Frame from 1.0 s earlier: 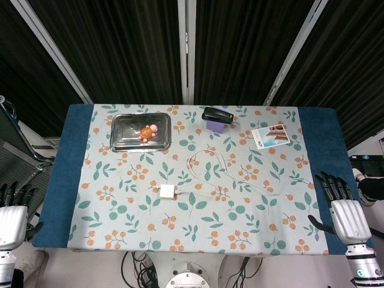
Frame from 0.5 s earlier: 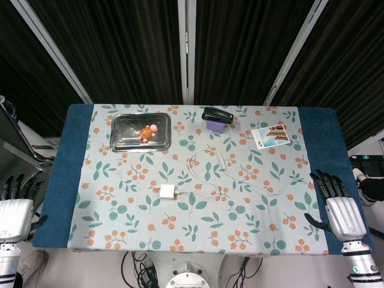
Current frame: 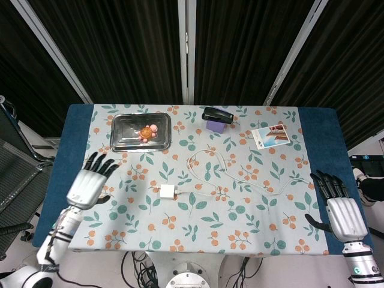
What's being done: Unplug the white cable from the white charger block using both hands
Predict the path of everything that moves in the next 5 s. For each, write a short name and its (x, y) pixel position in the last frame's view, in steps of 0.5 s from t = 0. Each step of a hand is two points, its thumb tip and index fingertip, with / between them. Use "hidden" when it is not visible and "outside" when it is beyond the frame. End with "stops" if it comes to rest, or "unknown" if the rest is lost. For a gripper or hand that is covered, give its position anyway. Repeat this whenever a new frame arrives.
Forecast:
white charger block: (167, 191) (167, 191) (167, 191) (169, 191) (178, 188) (189, 184) (193, 184) (194, 184) (193, 184) (188, 183) (175, 184)
white cable: (230, 176) (230, 176) (230, 176) (230, 176) (232, 175) (235, 175) (237, 175) (237, 175) (238, 175) stops
left robot hand: (110, 197)/(118, 165) (155, 201)/(165, 178) (160, 200)/(168, 178) (164, 199)/(172, 180) (174, 197)/(179, 178) (186, 193)/(191, 175) (189, 193)/(194, 174) (191, 193)/(196, 174) (189, 193)/(195, 174) (184, 192)/(189, 174) (171, 193)/(176, 175)
right robot hand: (305, 215)/(310, 174) (307, 215)/(313, 175) (310, 216)/(316, 176) (306, 216)/(311, 176) (280, 211)/(280, 172) (227, 203)/(220, 172) (208, 193)/(205, 177) (207, 189)/(205, 179) (209, 187)/(208, 179) (215, 185)/(214, 178) (224, 192)/(222, 185)

